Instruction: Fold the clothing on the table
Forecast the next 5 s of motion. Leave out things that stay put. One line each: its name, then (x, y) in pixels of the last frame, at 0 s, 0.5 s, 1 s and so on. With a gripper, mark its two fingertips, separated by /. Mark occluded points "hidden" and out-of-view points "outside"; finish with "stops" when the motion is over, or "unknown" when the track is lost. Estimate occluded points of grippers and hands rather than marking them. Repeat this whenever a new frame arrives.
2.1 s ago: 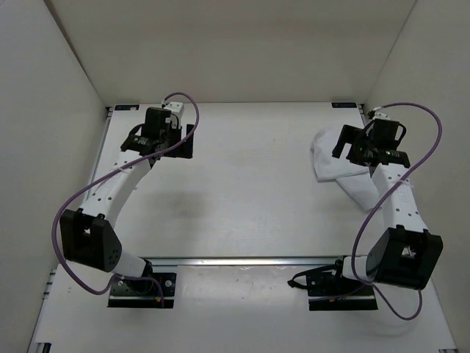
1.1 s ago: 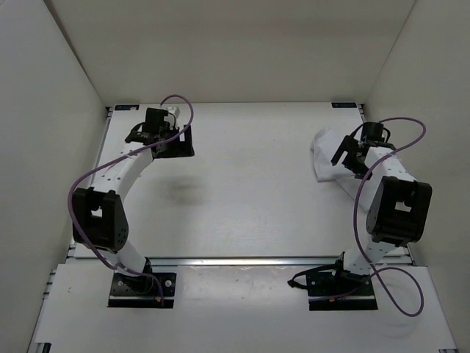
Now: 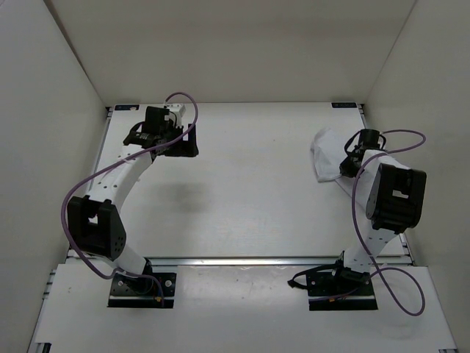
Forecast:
white cloth garment: (350, 166) (329, 133) (221, 113) (237, 210) (238, 210) (238, 210) (238, 210) (238, 210) (239, 210) (239, 191) (237, 131)
robot's left gripper: (175, 150)/(198, 151) (175, 143)/(198, 144) (169, 138)/(194, 139) (175, 153)/(199, 156) (181, 171)/(203, 173) (173, 191)/(193, 184) (177, 202)/(194, 192) (180, 199)/(195, 189) (181, 203)/(195, 192) (189, 196)/(189, 196) (193, 110)/(193, 110)
robot's right gripper: (342, 171)/(342, 171) (304, 103)/(304, 103) (265, 115)/(265, 115) (275, 198)/(275, 198) (280, 172)/(300, 174) (252, 162)/(268, 159) (245, 152)/(259, 148) (238, 163)/(251, 158) (240, 163)/(244, 162) (244, 163)/(244, 163) (273, 95)/(273, 95)

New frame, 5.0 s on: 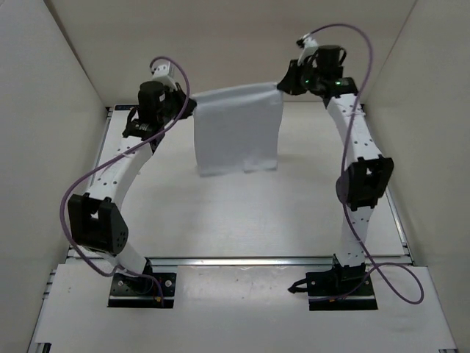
white cloth garment: (237, 128) (241, 131) (234, 192) (231, 196) (227, 195) (226, 195) (226, 195) (226, 195) (231, 186) (236, 176) (236, 174)
robot's left gripper: (194, 102)/(194, 102) (197, 156)/(197, 156) (192, 180)/(192, 180) (192, 192)/(192, 192) (185, 186)/(187, 185) (176, 182)/(191, 177) (188, 200)/(188, 200) (187, 205)/(187, 205) (192, 202)/(192, 202) (220, 184)/(220, 184) (227, 180)/(227, 180)
robot's right gripper: (277, 87)/(277, 87) (278, 161)/(278, 161) (271, 171)/(271, 171) (259, 172)/(259, 172) (255, 164)/(258, 162) (257, 166)/(274, 161) (259, 185)/(273, 182) (257, 181)/(262, 180) (259, 180)/(259, 180) (236, 157)/(236, 157) (223, 172)/(224, 172)

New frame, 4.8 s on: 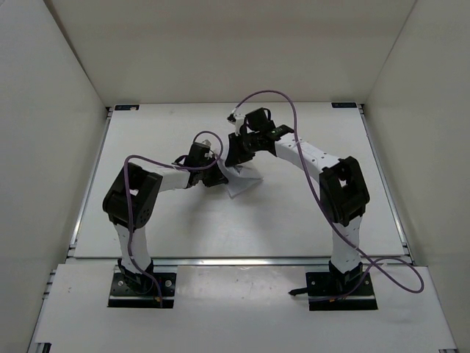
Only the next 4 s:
robot's left gripper: (228, 180)/(228, 180) (225, 180)/(225, 180) (210, 178)/(210, 178) (214, 173)/(214, 173) (224, 203)/(224, 203) (207, 191)/(217, 188) (178, 171)/(202, 171) (165, 179)/(189, 179) (162, 184)/(187, 183)
robot's right gripper: (225, 165)/(225, 165) (218, 170)/(231, 168) (232, 158)/(232, 158) (232, 185)/(232, 185) (232, 182)/(232, 182) (236, 161)/(247, 162) (261, 154)/(281, 150) (291, 169)/(312, 167) (293, 175)/(314, 174)

